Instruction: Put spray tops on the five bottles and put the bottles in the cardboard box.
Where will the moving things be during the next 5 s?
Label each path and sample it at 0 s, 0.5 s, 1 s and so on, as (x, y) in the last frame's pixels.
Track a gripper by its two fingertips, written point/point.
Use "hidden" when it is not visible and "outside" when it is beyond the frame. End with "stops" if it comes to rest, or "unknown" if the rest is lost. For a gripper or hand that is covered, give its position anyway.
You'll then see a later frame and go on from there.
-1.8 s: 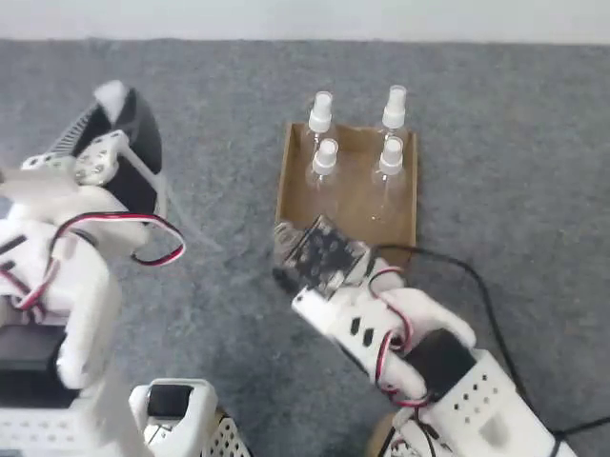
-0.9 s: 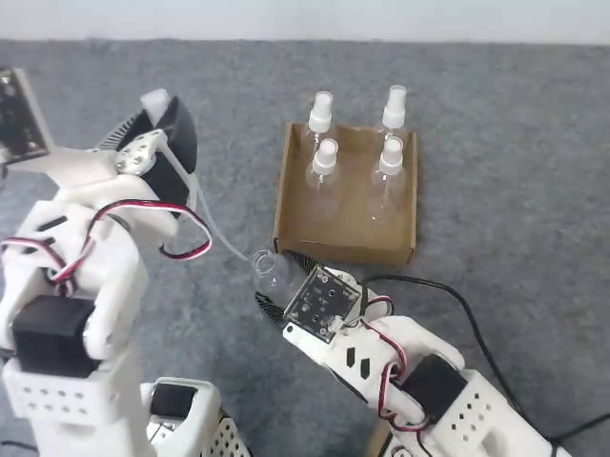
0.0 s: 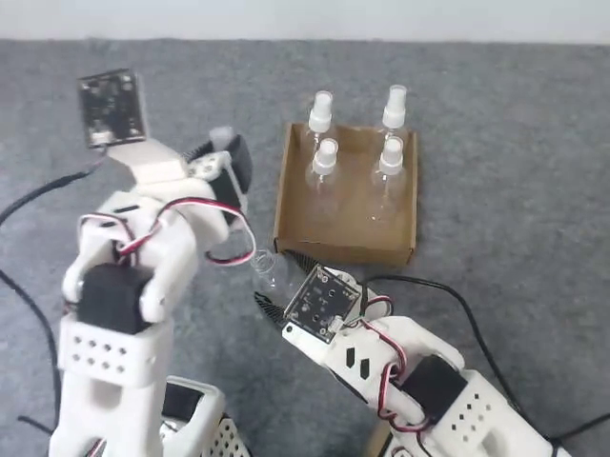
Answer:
clear plastic bottle: (279, 278) (283, 268) (290, 260) (296, 250) (298, 241) (298, 236) (299, 237) (313, 229) (315, 223) (304, 224) (293, 225)
white spray top: (229, 160) (238, 181) (257, 203) (273, 203) (281, 192) (284, 188) (285, 190) (302, 181) (308, 173) (301, 171) (293, 170)
left gripper: (214, 140)/(240, 134) (225, 162)/(250, 157) (244, 185)/(270, 184) (257, 197)/(286, 201) (252, 196)/(293, 206) (230, 167)/(282, 177) (233, 143)/(282, 153) (214, 164)/(263, 171) (207, 196)/(256, 200) (229, 230)/(275, 232) (251, 264)/(294, 265)
right gripper: (254, 292)/(284, 250) (255, 281)/(285, 240) (258, 270)/(287, 229) (266, 258)/(295, 218) (269, 245)/(301, 208) (266, 235)/(303, 202) (266, 234)/(303, 204) (282, 225)/(321, 196) (286, 217)/(327, 190) (275, 216)/(318, 189) (264, 215)/(309, 189)

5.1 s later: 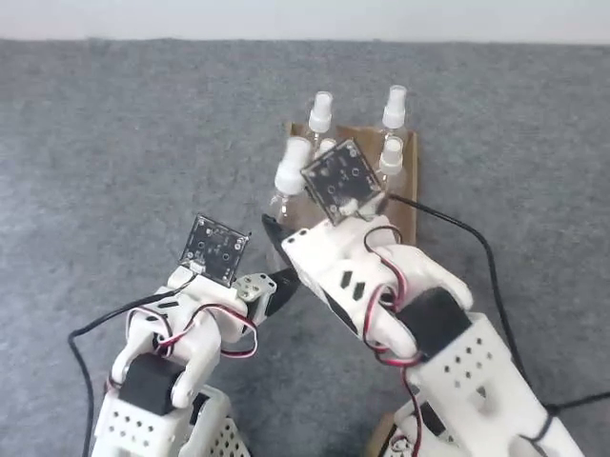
clear plastic bottle: (291, 225) (321, 208) (339, 199) (339, 202) (337, 205) (335, 207) (336, 211) (338, 215) (339, 219) (341, 222) (343, 223)
white spray top: (292, 169) (327, 161) (350, 156) (351, 159) (348, 163) (346, 167) (347, 172) (350, 177) (351, 182) (353, 188) (356, 190)
left gripper: (255, 270)/(298, 271) (220, 241)/(242, 240) (199, 223)/(208, 221) stops
right gripper: (262, 214)/(307, 189) (295, 196)/(338, 180) (316, 187)/(358, 175) (317, 190)/(359, 178) (316, 193)/(357, 182) (316, 197)/(356, 185) (317, 201)/(357, 189) (320, 206)/(360, 194) (322, 212)/(361, 200) stops

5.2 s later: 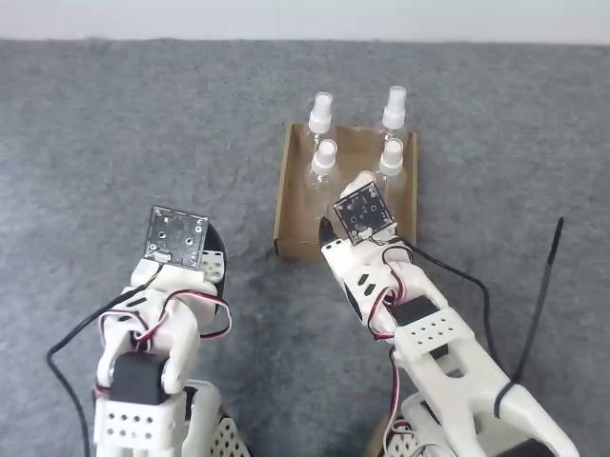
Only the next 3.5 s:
left gripper: (200, 224)/(209, 222) (200, 224)/(209, 222) (200, 224)/(209, 222) (200, 224)/(209, 222) (200, 224)/(209, 222) (192, 233)/(200, 231) (177, 248)/(186, 246) (163, 263)/(172, 261)
right gripper: (323, 216)/(362, 204) (324, 216)/(385, 189) (325, 217)/(385, 188) (331, 205)/(398, 174) (336, 193)/(410, 161) (361, 210)/(423, 184) (398, 246)/(436, 231) (435, 282)/(448, 277)

